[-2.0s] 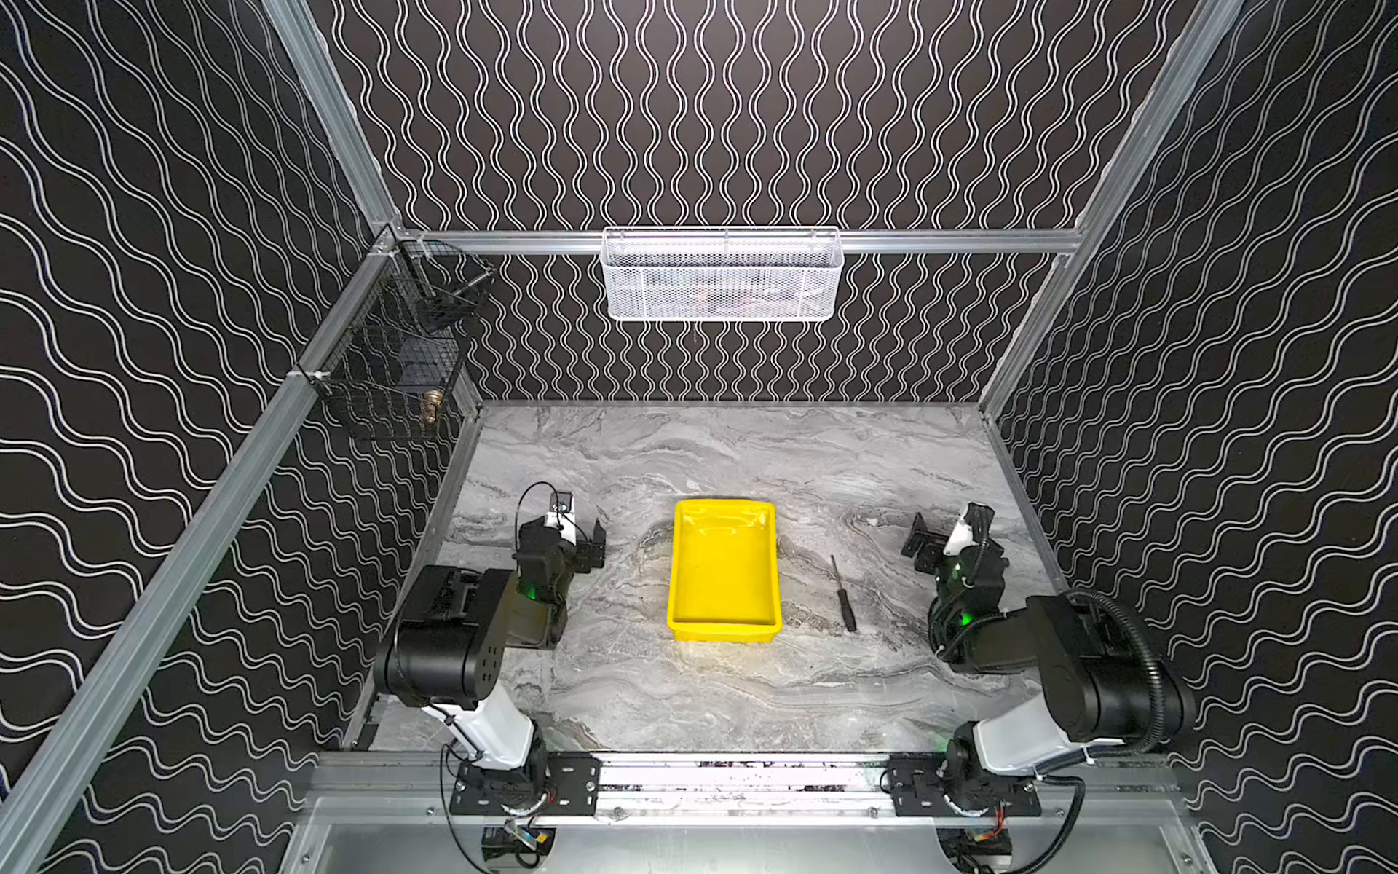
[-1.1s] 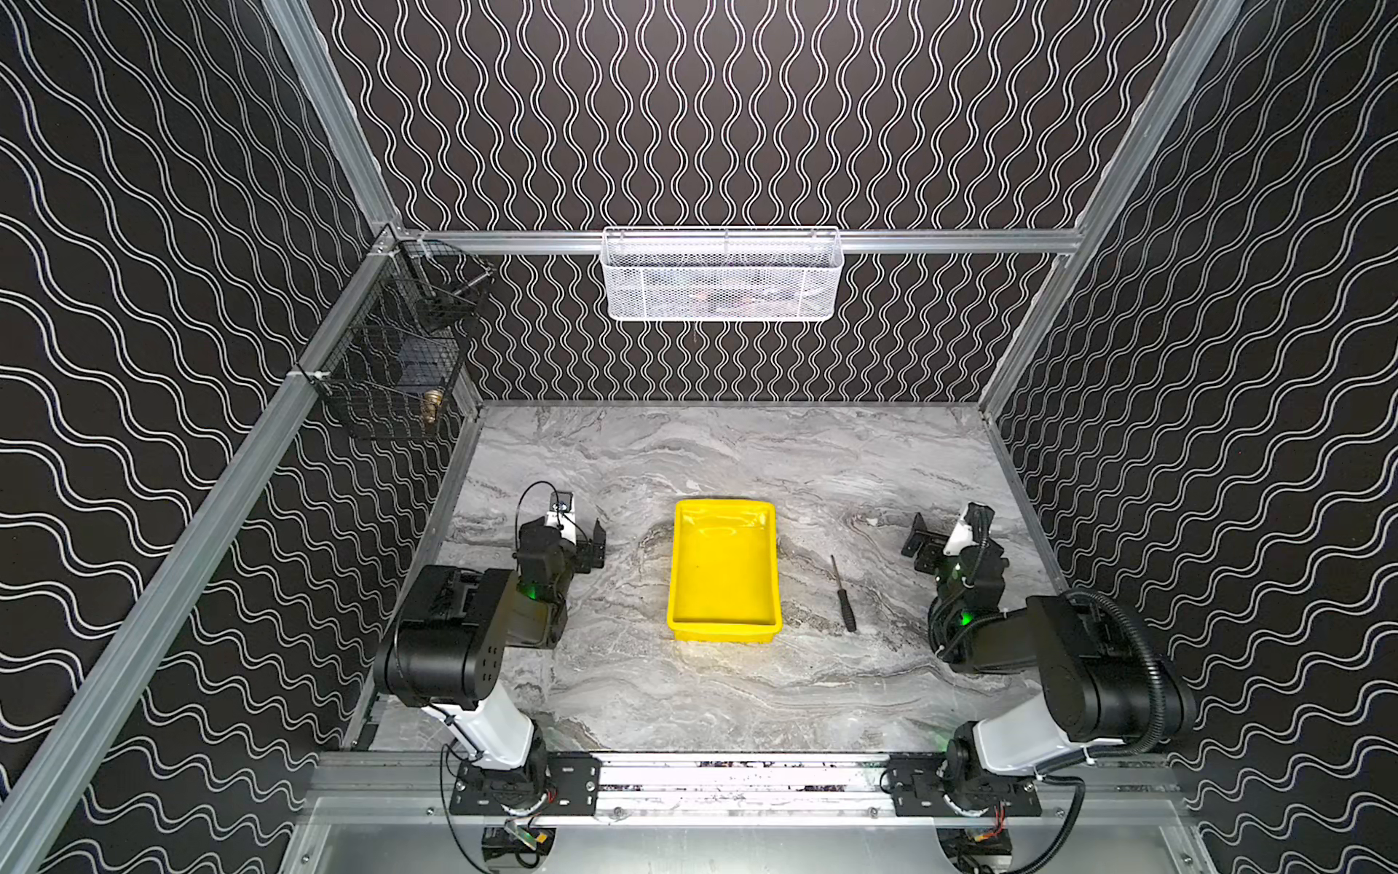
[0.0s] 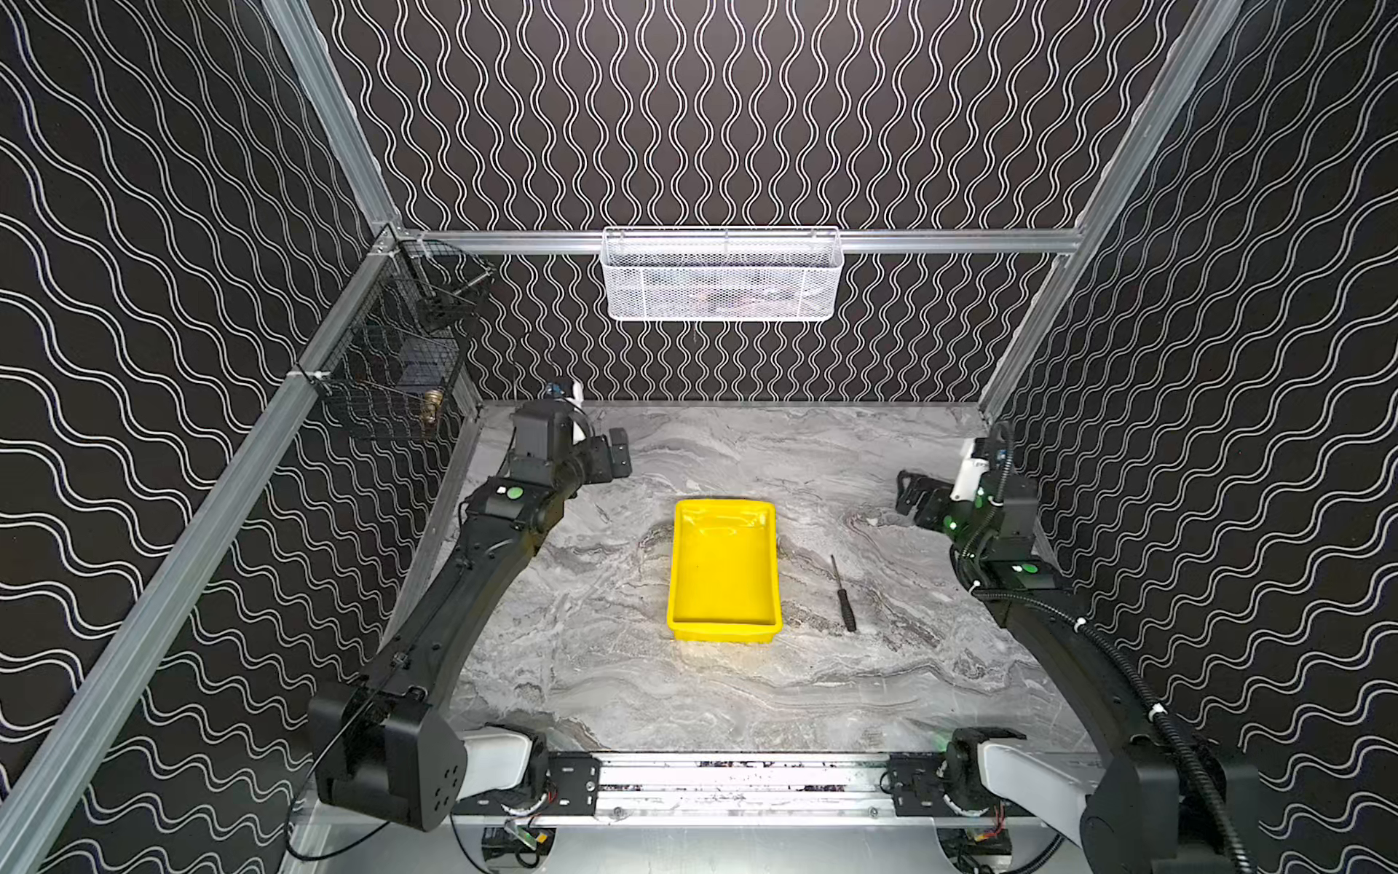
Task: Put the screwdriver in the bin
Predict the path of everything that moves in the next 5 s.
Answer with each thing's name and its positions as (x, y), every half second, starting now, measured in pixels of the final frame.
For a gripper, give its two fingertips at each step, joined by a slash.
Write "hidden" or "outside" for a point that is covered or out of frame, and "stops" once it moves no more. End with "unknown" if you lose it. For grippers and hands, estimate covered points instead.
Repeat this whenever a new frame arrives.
black-handled screwdriver: (843, 594) (843, 594) (843, 594) (843, 594) (843, 594) (843, 594) (843, 587) (843, 577) (834, 548) (767, 538) (721, 554)
left gripper: (614, 433)/(627, 459) (631, 460)/(633, 491) (640, 489)/(636, 520) (640, 489)/(636, 520) (640, 489)/(636, 520) (640, 489)/(636, 520) (640, 489)/(636, 520) (640, 489)/(636, 520) (638, 488)/(634, 519) (603, 474)/(603, 507) (592, 467)/(596, 500)
right gripper: (898, 505)/(904, 474) (862, 562)/(868, 531) (839, 614)/(845, 583) (836, 618)/(850, 599) (834, 621)/(850, 605) (834, 618)/(847, 610) (836, 613)/(850, 605) (834, 604)/(847, 595) (828, 578)/(841, 570) (765, 568)/(778, 559) (723, 584)/(736, 576)

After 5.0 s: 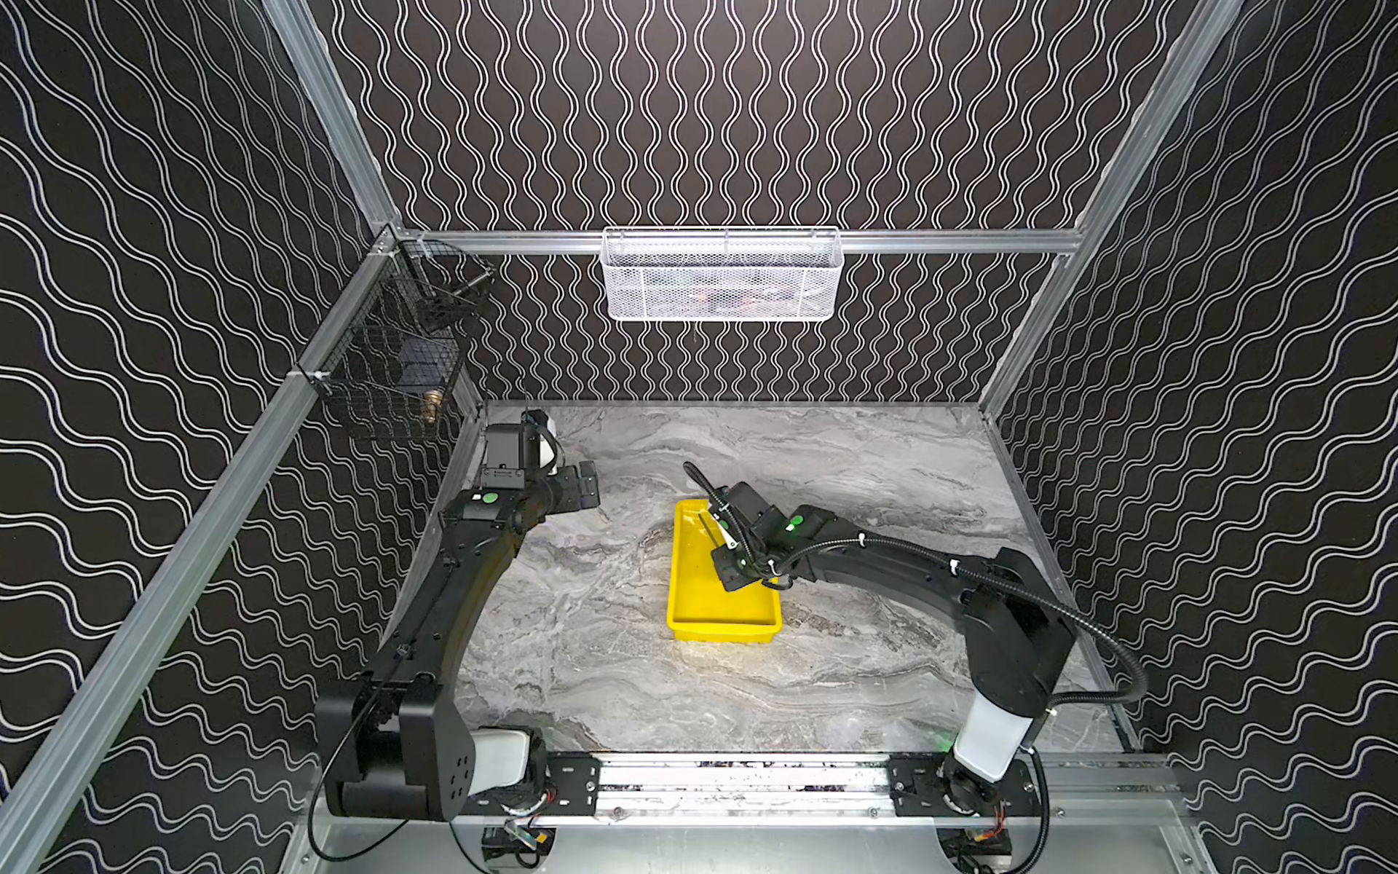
black-handled screwdriver: (721, 553) (719, 572) stops
left gripper: (592, 468)/(596, 500) (592, 465)/(596, 500) (592, 463)/(596, 498) (591, 462)/(595, 497) (589, 459)/(593, 494) (592, 459)/(594, 496) (583, 483)/(596, 499) (564, 524)/(596, 531) (540, 527)/(596, 531) stops
right gripper: (723, 583)/(736, 575) (721, 599)/(734, 590) (719, 603)/(736, 592) (727, 576)/(739, 557) (787, 523)/(783, 490) (875, 491)/(880, 459) (891, 517)/(902, 486) (898, 548)/(909, 518) stops

